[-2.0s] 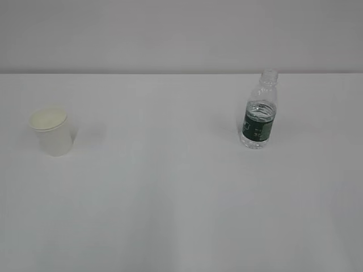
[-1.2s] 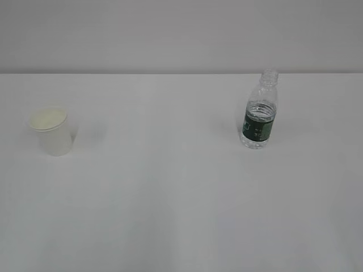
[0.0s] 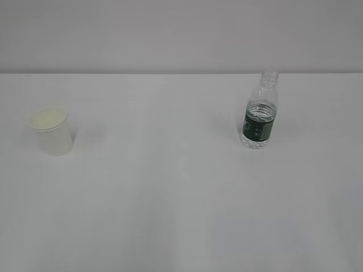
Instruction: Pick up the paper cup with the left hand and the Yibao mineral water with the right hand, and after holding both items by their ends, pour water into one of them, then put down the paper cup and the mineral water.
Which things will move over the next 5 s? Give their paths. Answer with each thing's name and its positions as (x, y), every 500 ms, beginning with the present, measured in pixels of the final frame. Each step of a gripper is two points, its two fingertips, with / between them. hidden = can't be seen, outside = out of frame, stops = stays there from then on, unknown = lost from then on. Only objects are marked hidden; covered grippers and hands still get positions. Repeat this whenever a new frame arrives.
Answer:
robot's left gripper: outside outside outside outside outside outside outside outside (14, 148)/(38, 151) (28, 174)/(54, 176) (34, 157)/(59, 161)
robot's right gripper: outside outside outside outside outside (331, 147)/outside (301, 152)/(335, 139) (278, 155)/(308, 144) (267, 154)/(296, 144) (262, 154)/(291, 144) (260, 166)/(288, 158)

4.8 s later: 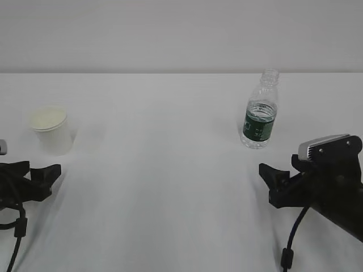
white paper cup: (52, 131) (52, 131) (52, 131) (53, 129) (54, 128) (54, 126) (54, 125) (54, 124) stops
robot's left gripper: (31, 165)/(57, 168) (35, 153)/(60, 157) (34, 141)/(59, 144) (41, 138)/(65, 140) (44, 136)/(68, 139) (46, 131)/(70, 134) (46, 135)/(72, 138) (44, 133)/(71, 136) (45, 121)/(74, 125) (47, 120)/(74, 124) (52, 124)/(77, 128)
robot's right gripper: (261, 170)/(289, 161) (256, 157)/(283, 150) (258, 148)/(285, 142) (258, 148)/(285, 141) (255, 150)/(282, 144) (255, 152)/(282, 146) (255, 152)/(282, 145) (255, 152)/(282, 145) (255, 152)/(282, 145) (255, 151)/(282, 145) (255, 146)/(282, 140)

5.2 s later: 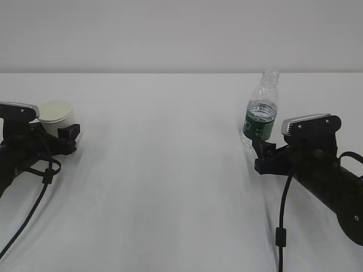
white paper cup: (58, 124) (62, 124) (65, 125) (65, 125) (67, 125) (72, 125) (79, 125) (86, 124) (102, 127) (131, 139) (149, 147)
clear water bottle with green label: (260, 112) (260, 112) (260, 112) (259, 112) (259, 112) (257, 111) (254, 109) (251, 107) (243, 100) (233, 98) (227, 104)
robot's left gripper: (54, 125)/(77, 128) (59, 125)/(79, 129) (63, 125)/(82, 129) (63, 125)/(83, 130) (67, 126)/(85, 131) (67, 126)/(86, 131) (76, 129)/(93, 135) (86, 131)/(102, 138) (100, 126)/(112, 134) (135, 139)/(145, 150) (153, 147)/(163, 160)
robot's right gripper: (255, 142)/(283, 137) (253, 135)/(280, 129) (247, 135)/(273, 130) (242, 131)/(267, 126) (239, 128)/(264, 123) (240, 132)/(263, 126) (241, 132)/(261, 126) (238, 127)/(257, 119) (230, 120)/(249, 109) (224, 119)/(240, 104) (220, 128)/(234, 109)

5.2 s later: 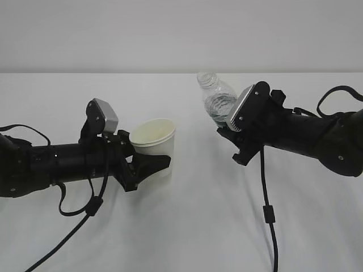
white paper cup: (154, 149) (169, 148) (180, 155) (181, 156) (181, 158) (180, 159) (181, 162) stops
clear water bottle with green label: (225, 108) (224, 114) (225, 116) (226, 118) (226, 120) (226, 119) (225, 118) (225, 116) (224, 113) (223, 111) (223, 110)
robot's left gripper: (159, 148)/(169, 161) (172, 147)/(181, 161) (182, 155)/(191, 171) (183, 156)/(192, 172) (183, 156)/(191, 172) (181, 158)/(189, 174) (180, 159)/(189, 175) (186, 165)/(194, 181) (184, 167)/(192, 183) (181, 165)/(190, 180) (181, 165)/(190, 180)
robot's right gripper: (222, 130)/(234, 110) (224, 133)/(233, 111) (227, 132)/(234, 109) (229, 132)/(234, 108) (233, 130)/(235, 106) (233, 128)/(234, 104) (233, 124)/(233, 101) (235, 119)/(234, 96) (235, 117)/(234, 95) (235, 117)/(233, 94) (234, 111)/(231, 88)

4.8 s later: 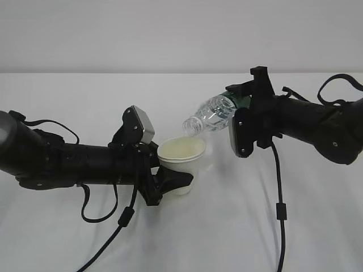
clear water bottle with green label: (222, 110) (223, 109) (224, 109) (225, 108) (225, 108) (225, 107) (225, 104) (225, 102) (225, 100) stops
robot's right gripper: (234, 111)/(231, 88) (234, 111)/(230, 89) (238, 108)/(234, 86) (237, 108)/(233, 86) (237, 108)/(233, 86) (238, 105)/(233, 83) (238, 102)/(233, 80) (238, 101)/(233, 80) (239, 97)/(233, 75) stops

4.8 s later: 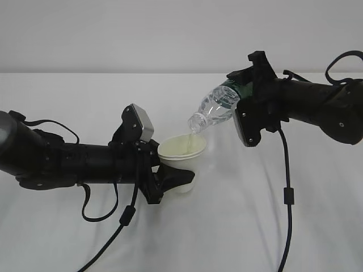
white paper cup: (182, 163) (181, 158) (179, 154) (173, 141) (157, 125) (128, 111) (105, 108) (88, 110) (78, 111) (75, 113) (73, 114)
clear water bottle with green label: (225, 100) (226, 97) (227, 95) (231, 82) (242, 62) (255, 48) (264, 52) (271, 62) (274, 73) (271, 84) (269, 92)
robot's left gripper: (183, 163)/(191, 177) (183, 163)/(191, 177) (181, 156)/(190, 169) (173, 141)/(184, 153) (158, 124)/(171, 135) (124, 110)/(138, 118) (94, 103)/(110, 108) (76, 105)/(95, 108) (77, 116)/(95, 119) (69, 114)/(88, 116) (70, 118)/(89, 120)
robot's right gripper: (239, 98)/(233, 76) (239, 98)/(234, 76) (238, 99)/(236, 76) (237, 98)/(244, 75) (240, 89)/(256, 72) (246, 76)/(267, 66) (255, 76)/(277, 69) (256, 88)/(278, 83) (261, 94)/(283, 90) (257, 106)/(279, 103) (254, 113)/(277, 110)

